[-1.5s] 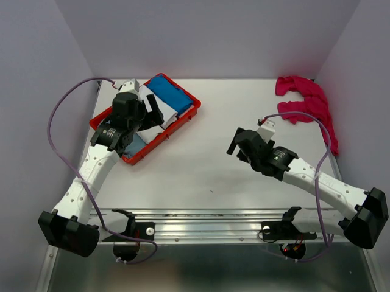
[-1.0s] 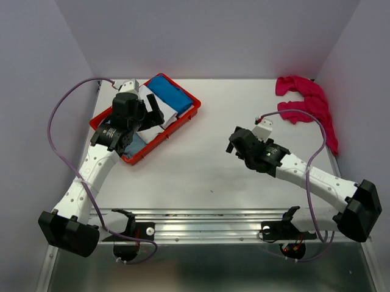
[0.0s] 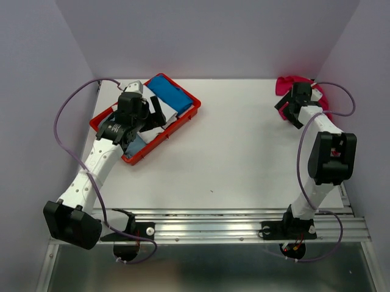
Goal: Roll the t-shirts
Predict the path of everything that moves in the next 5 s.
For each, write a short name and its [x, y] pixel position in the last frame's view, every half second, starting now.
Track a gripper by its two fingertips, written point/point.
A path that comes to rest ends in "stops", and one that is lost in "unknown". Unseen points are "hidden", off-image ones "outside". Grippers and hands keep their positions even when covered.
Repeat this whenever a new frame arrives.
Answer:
magenta t-shirt: [310, 106] [307, 105] [305, 104] [285, 109] [238, 123] [229, 126] [228, 121] [234, 118] [241, 117] [249, 115] [257, 128]
robot's left gripper: [145, 123]/[164, 118] [146, 124]/[165, 119] [140, 123]/[160, 118] [133, 124]/[154, 119] [132, 124]/[153, 119] [144, 131]/[163, 128] [150, 135]/[168, 132] stops
robot's right gripper: [280, 110]/[294, 123] [285, 107]/[294, 116] [281, 113]/[281, 113] [216, 116]/[216, 116] [216, 125]/[231, 127] [230, 137]/[241, 138] [235, 125]/[235, 125] [262, 115]/[262, 115] [267, 82]/[267, 82] [262, 78]/[262, 78] [279, 99]/[294, 108]

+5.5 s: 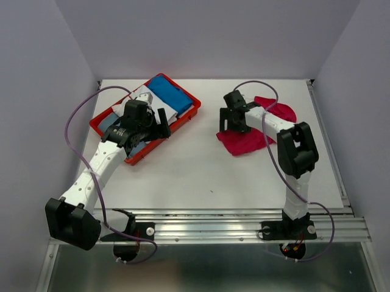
magenta t-shirt: [257, 127] [248, 125] [205, 130] [219, 149] [224, 158] [223, 158] [223, 158] [223, 158] [224, 157] [225, 155] [229, 114]
robot's left gripper: [152, 134]/[170, 131] [149, 135]/[168, 132] [144, 123]/[164, 119] [155, 123]/[172, 120] [169, 140]/[183, 137] [159, 135]/[173, 130] [162, 135]/[177, 131] [177, 134]/[191, 131] [183, 138]/[195, 135] [192, 133]/[192, 133] [202, 69]/[202, 69]
robot's right gripper: [225, 131]/[243, 131] [227, 125]/[227, 125] [215, 83]/[215, 83] [264, 129]/[276, 133] [216, 141]/[230, 140] [211, 146]/[211, 146] [269, 136]/[276, 139] [249, 146]/[264, 151] [234, 158]/[248, 161] [245, 151]/[245, 151] [271, 85]/[271, 85]

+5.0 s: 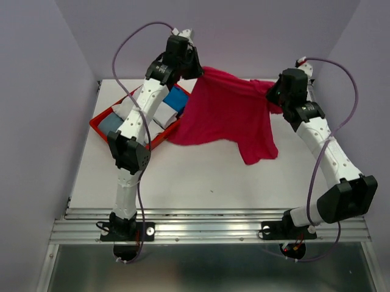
magenta t-shirt: [229, 114] [242, 114] [240, 135] [238, 147] stops
red bin of rolled shirts: [145, 119] [145, 119] [145, 119] [145, 119] [141, 111] [137, 100] stops
robot's left gripper: [202, 74]/[202, 74] [189, 127]/[204, 126] [165, 129]/[176, 126] [157, 150]/[167, 148] [137, 147]/[146, 143] [140, 124]/[149, 121] [181, 133]/[192, 132] [190, 161]/[202, 161] [181, 169]/[193, 167] [182, 173]/[192, 168] [187, 171]/[187, 171]
robot's right gripper: [269, 90]/[269, 90] [282, 118]/[297, 128] [277, 137]/[293, 150] [267, 133]/[284, 145] [263, 134]/[279, 146] [262, 134]/[278, 146] [258, 139]/[274, 150] [256, 140]/[272, 151] [255, 142]/[271, 153] [254, 146]/[271, 156] [254, 146]/[271, 156]

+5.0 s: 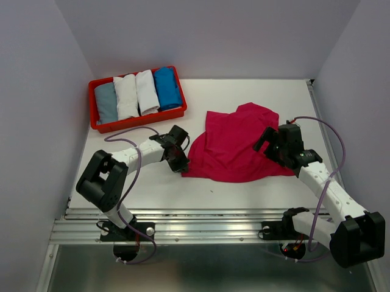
magenta t-shirt: [238, 147] [238, 146] [238, 146] [238, 145] [235, 145] [232, 144] [233, 136] [233, 132] [229, 145] [230, 143] [229, 133]
robot's left gripper: [187, 171]/[187, 171] [180, 172]/[191, 166] [184, 170]/[184, 170] [180, 160]/[180, 160] [160, 156]/[160, 156] [160, 155]/[160, 155] [166, 136]/[166, 136] [153, 140]/[153, 140] [153, 153]/[153, 153] [155, 151]/[155, 151] [159, 136]/[159, 136]
robot's right gripper: [254, 146]/[271, 156] [254, 146]/[271, 156] [253, 148]/[270, 157] [253, 151]/[270, 161] [258, 157]/[273, 166] [261, 161]/[261, 161] [263, 111]/[263, 111] [279, 128]/[286, 131] [265, 164]/[271, 169] [259, 153]/[259, 153] [256, 130]/[264, 134]

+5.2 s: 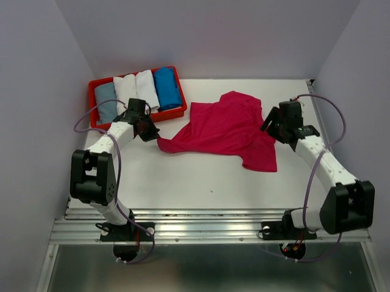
magenta t-shirt: [229, 130] [229, 130] [229, 130] [228, 130] [231, 116] [233, 107] [225, 129] [224, 105] [226, 129] [226, 143] [226, 144]
robot's left gripper: [159, 136]/[159, 136] [159, 139]/[159, 139] [158, 140]/[158, 140] [158, 139]/[158, 139] [156, 121]/[156, 121] [143, 82]/[143, 82] [154, 101]/[154, 101] [157, 60]/[157, 60] [164, 139]/[164, 139] [157, 165]/[170, 158] [157, 182]/[167, 174]
robot's right gripper: [261, 128]/[273, 135] [268, 161]/[280, 172] [266, 160]/[275, 169] [263, 159]/[263, 159] [280, 111]/[280, 111] [315, 74]/[315, 74] [299, 98]/[299, 98] [306, 58]/[306, 58] [286, 136]/[286, 136] [275, 159]/[275, 159] [273, 161]/[273, 161]

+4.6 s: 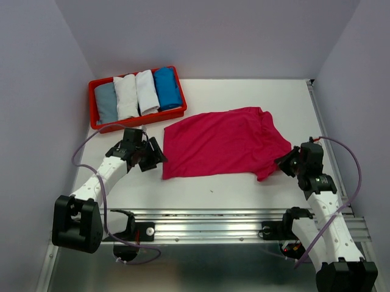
robot's left gripper: [157, 166]/[167, 160] [158, 185]/[168, 177] [166, 178]/[167, 177] [165, 168]/[165, 168] [164, 167]/[164, 167] [161, 161]/[161, 161] [142, 131]/[142, 131] [143, 143]/[143, 143] stops
robot's right gripper: [275, 160]/[275, 160] [273, 161]/[273, 161] [273, 161]/[273, 161] [269, 176]/[279, 189] [273, 179]/[282, 189] [273, 175]/[273, 175] [273, 140]/[273, 140] [265, 181]/[274, 189] [269, 171]/[269, 171] [274, 150]/[274, 150] [276, 132]/[282, 136]

